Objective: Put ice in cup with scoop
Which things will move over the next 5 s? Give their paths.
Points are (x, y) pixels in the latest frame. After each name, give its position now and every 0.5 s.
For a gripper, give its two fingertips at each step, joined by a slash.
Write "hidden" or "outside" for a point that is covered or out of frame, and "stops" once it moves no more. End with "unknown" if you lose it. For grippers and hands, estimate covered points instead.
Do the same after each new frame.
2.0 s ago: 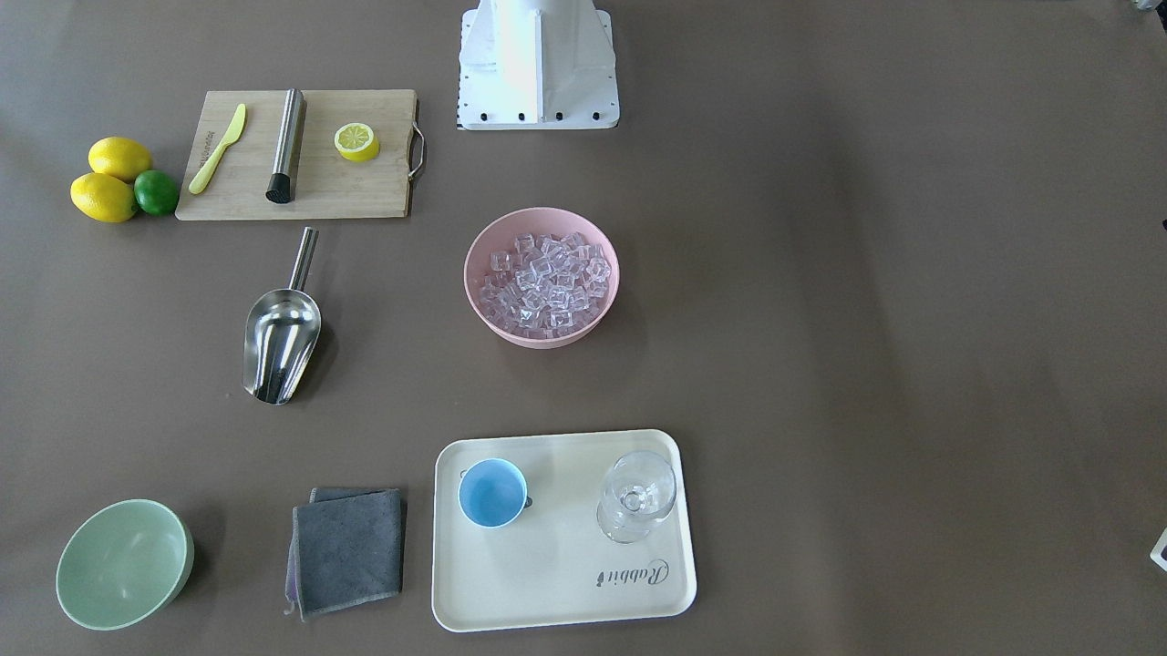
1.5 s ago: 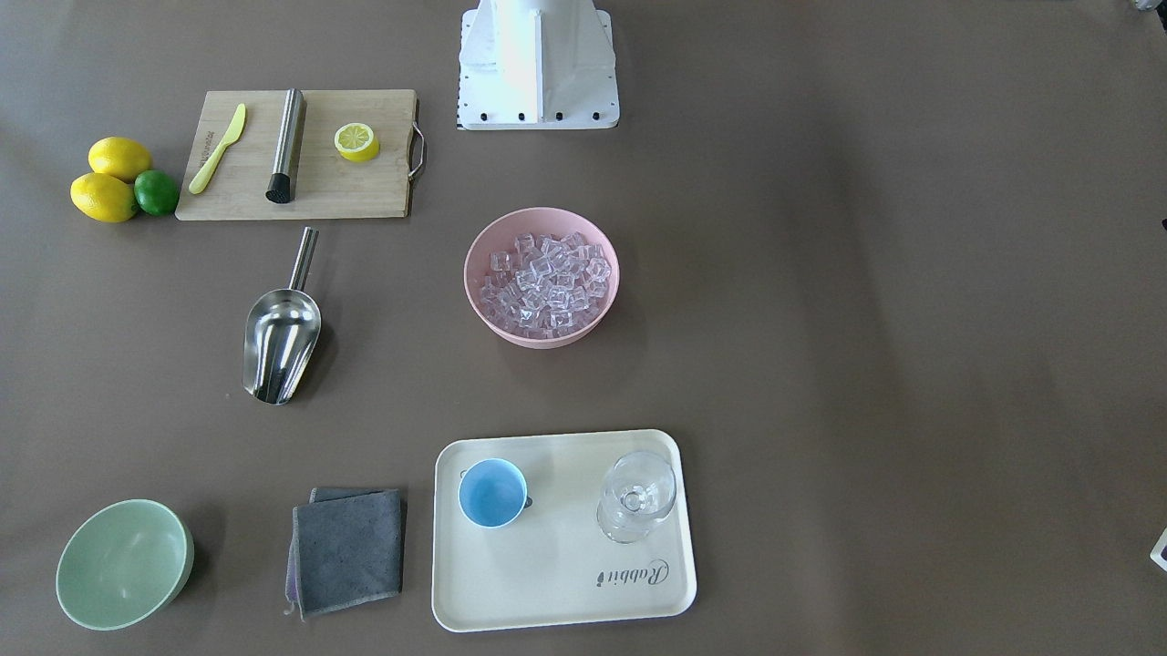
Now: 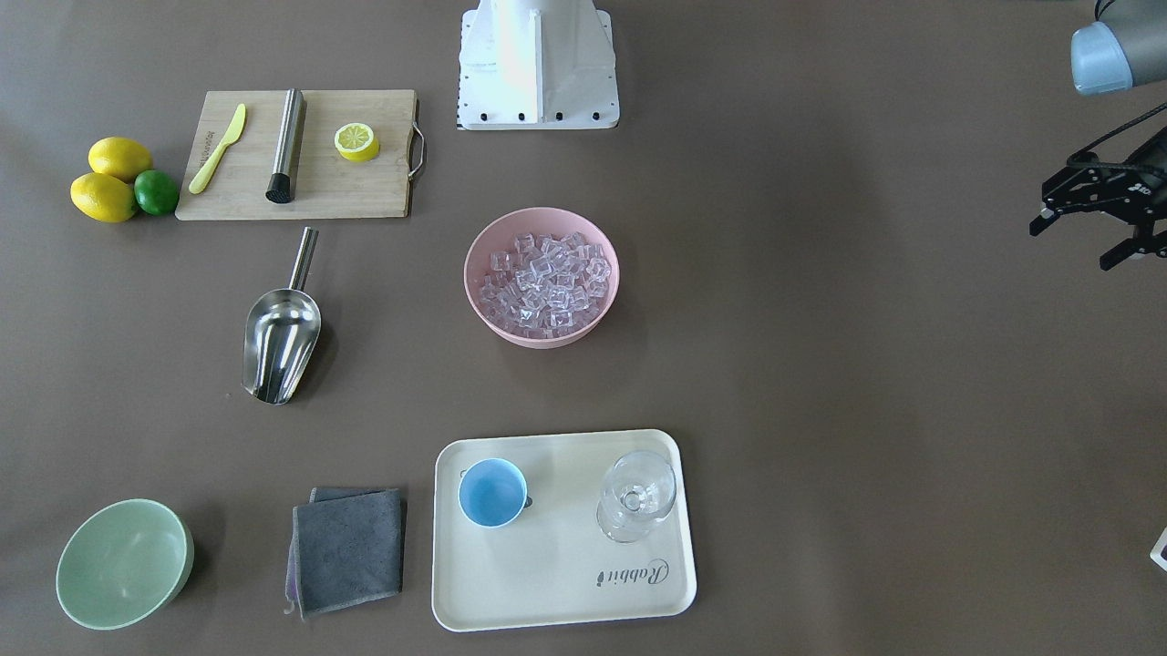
robot's left gripper: (1099, 260)/(1033, 230) (989, 270)/(934, 224) (886, 272)/(846, 219) (822, 294)/(790, 239) (745, 288)/(721, 234) (688, 284)/(669, 233) (676, 299)/(655, 249) (657, 311)/(638, 261) (650, 316)/(631, 265) (643, 320)/(624, 269) (638, 317)/(620, 267)
robot's right gripper: outside (145, 249)/(75, 245) (275, 233)/(206, 232) (297, 240)/(231, 238) (313, 240)/(249, 238) (322, 248)/(265, 246) (327, 256)/(279, 255) (325, 254)/(286, 253) (323, 255)/(288, 253) (324, 255)/(292, 252) (317, 253)/(303, 252)

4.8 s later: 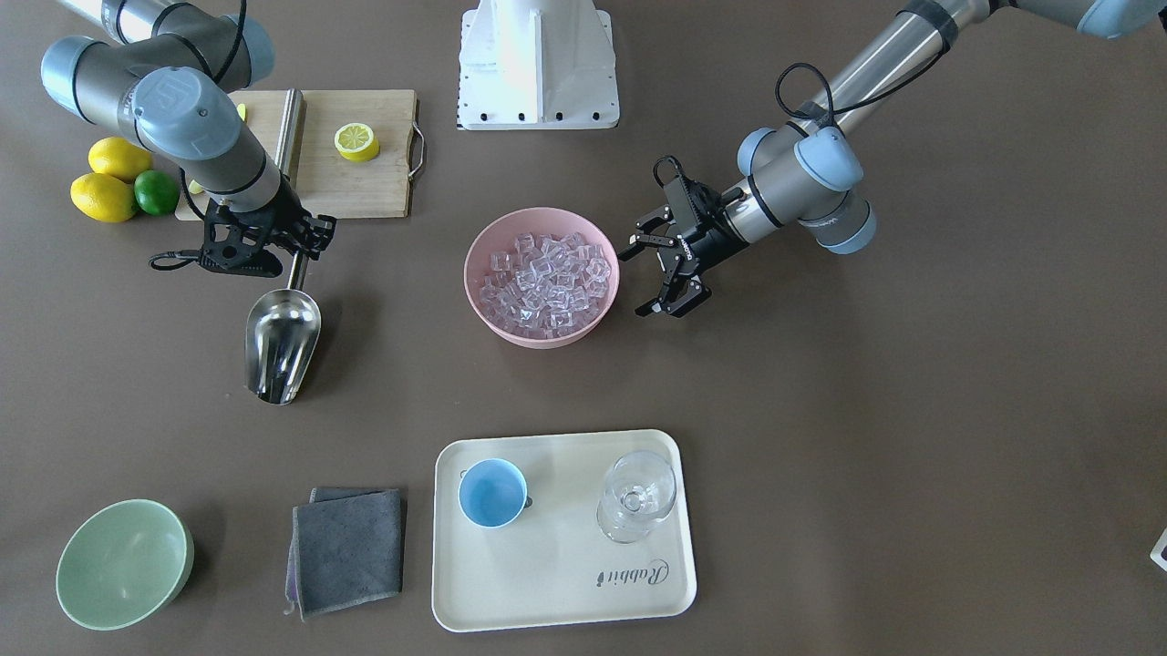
metal scoop: (284, 330) (284, 315) (270, 307) (232, 310) (259, 279) (292, 250) (337, 223) (381, 195) (408, 194) (433, 194) (458, 195)
robot's right gripper: (318, 254)/(300, 253) (318, 249)/(304, 248) (290, 222)/(274, 223) (207, 235)/(190, 242) (191, 227)/(176, 237) (205, 194)/(194, 208) (243, 131)/(232, 145) (290, 111)/(278, 124) (348, 121)/(336, 133) (385, 111)/(374, 123) (391, 110)/(380, 122)

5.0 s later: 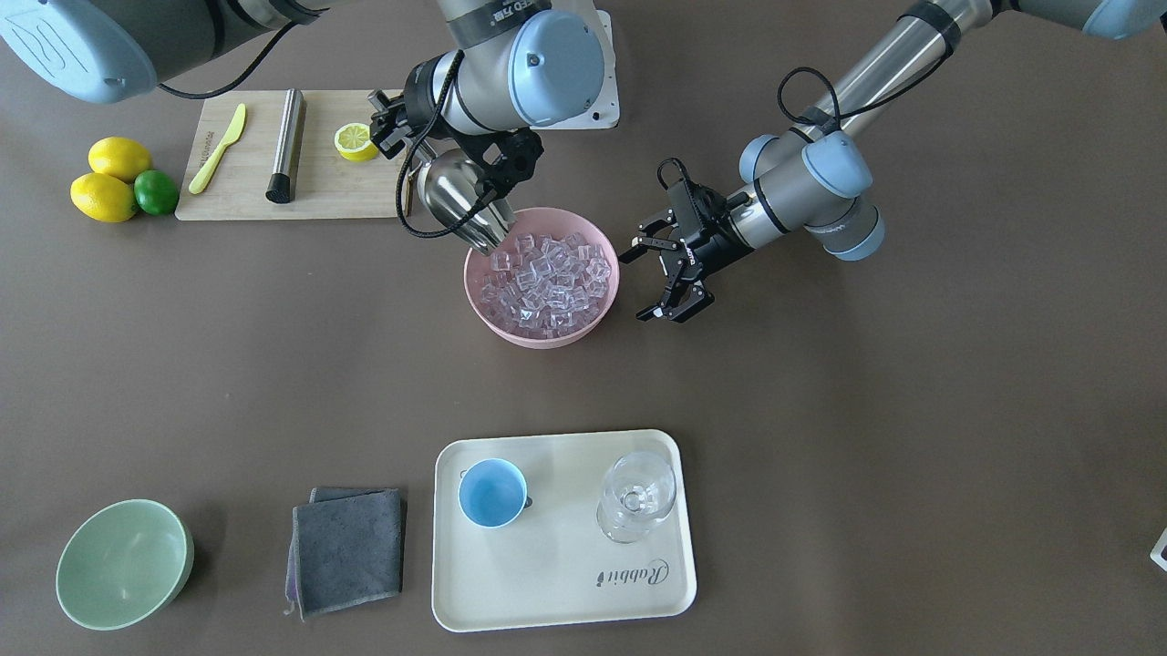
metal scoop: (459, 195) (467, 202) (475, 208) (483, 215) (497, 232) (506, 243) (512, 246) (519, 248) (525, 248) (521, 236) (518, 225)
pink bowl of ice: (542, 277) (542, 277) (542, 277) (542, 277) (542, 277) (540, 275) (547, 276) (554, 276) (559, 271) (555, 262) (551, 255)
robot's right gripper: (391, 110)/(380, 122) (395, 112)/(384, 123) (405, 119)/(394, 130) (418, 137)/(408, 148) (429, 158)/(419, 169) (441, 174)/(431, 185) (435, 183)/(427, 195) (442, 198)/(435, 210) (444, 203)/(438, 216) (430, 195)/(425, 208) (427, 204)/(423, 217)

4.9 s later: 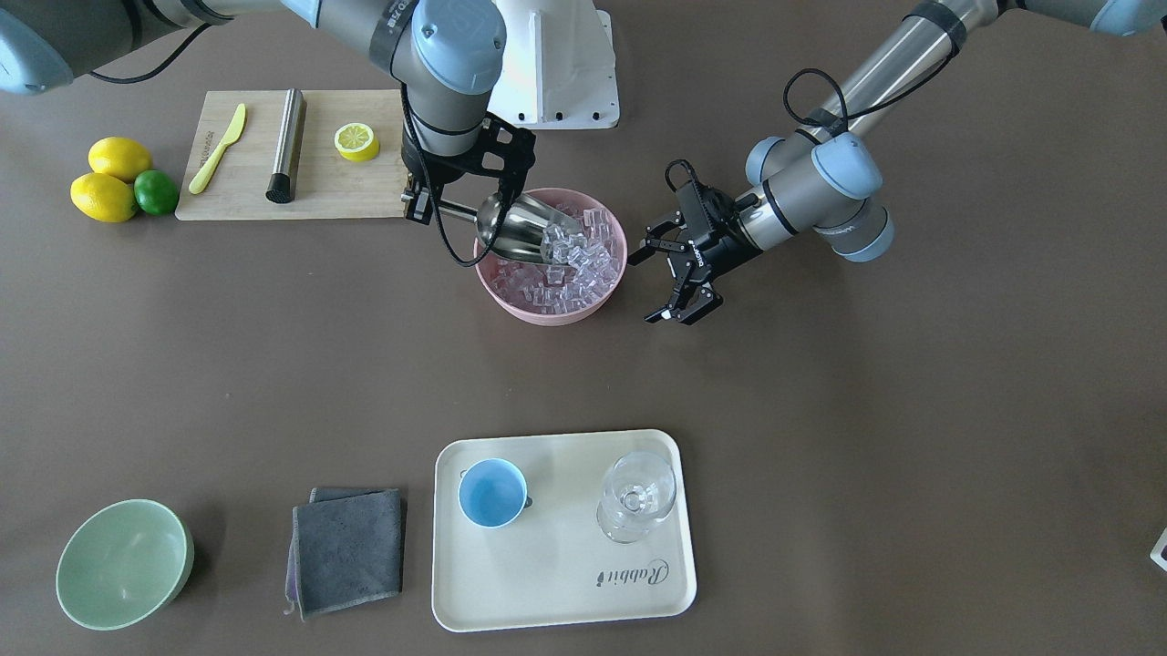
metal scoop: (518, 226) (520, 222) (523, 218) (524, 215) (525, 214) (527, 216) (528, 218) (518, 237) (504, 261) (457, 290) (386, 322)
robot's left gripper: (648, 324)/(630, 272) (649, 324)/(631, 272) (649, 325)/(631, 273) (650, 326)/(631, 274) (651, 327)/(632, 274) (653, 324)/(635, 270) (651, 320)/(635, 266) (651, 319)/(634, 264) (678, 322)/(660, 265) (722, 295)/(696, 238) (863, 282)/(816, 232)
robot's right gripper: (427, 201)/(423, 214) (427, 206)/(424, 219) (428, 207)/(425, 220) (434, 207)/(432, 220) (433, 210)/(431, 223) (435, 215)/(432, 229) (442, 219)/(438, 233) (447, 224)/(443, 238) (442, 230)/(436, 243) (404, 248)/(392, 259) (379, 246)/(363, 253)

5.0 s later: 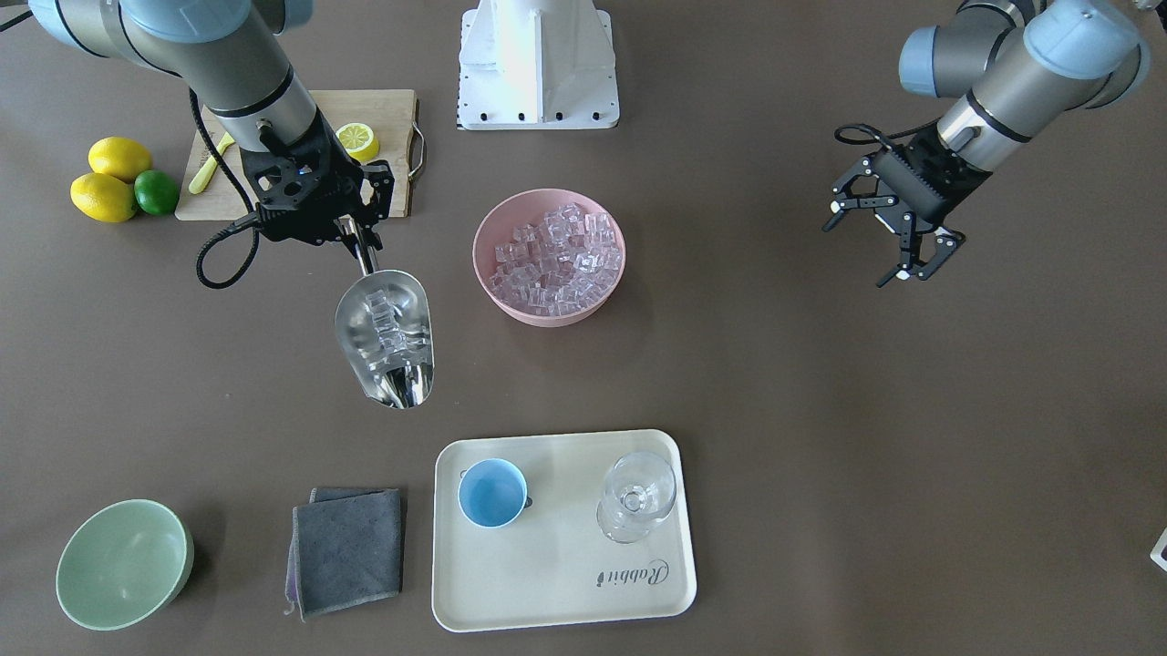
metal scoop: (381, 324) (398, 333) (414, 341) (431, 350) (453, 370) (466, 379) (472, 381) (476, 383) (477, 381) (478, 381) (469, 372)
robot's left gripper: (876, 283)/(827, 234) (1064, 252)/(1001, 221) outside/(1111, 219) outside/(1158, 214) stops
robot's right gripper: (378, 247)/(361, 253) (366, 264)/(350, 269) (389, 236)/(372, 241) (420, 249)/(404, 254) (453, 270)/(435, 274) (451, 261)/(434, 264) (469, 264)/(450, 267) stops

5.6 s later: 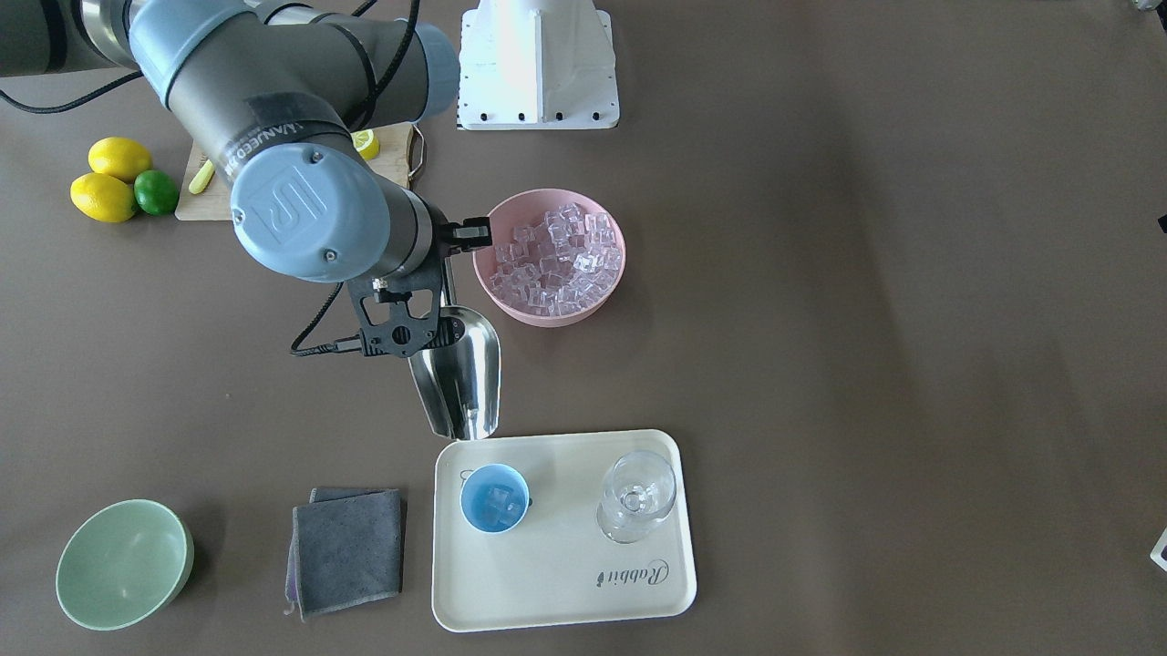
metal scoop: (456, 357) (377, 334) (298, 311) (263, 304) (263, 311) (269, 315) (276, 318) stops
robot's right gripper: (455, 245)/(437, 247) (350, 194)/(333, 197) (289, 193)/(272, 196) (271, 224)/(255, 224) (283, 233)/(267, 233) (294, 233)/(279, 233) (301, 241)/(286, 241) (301, 243)/(287, 243) (304, 245)/(287, 245) (322, 243)/(270, 244) (329, 229)/(265, 231)

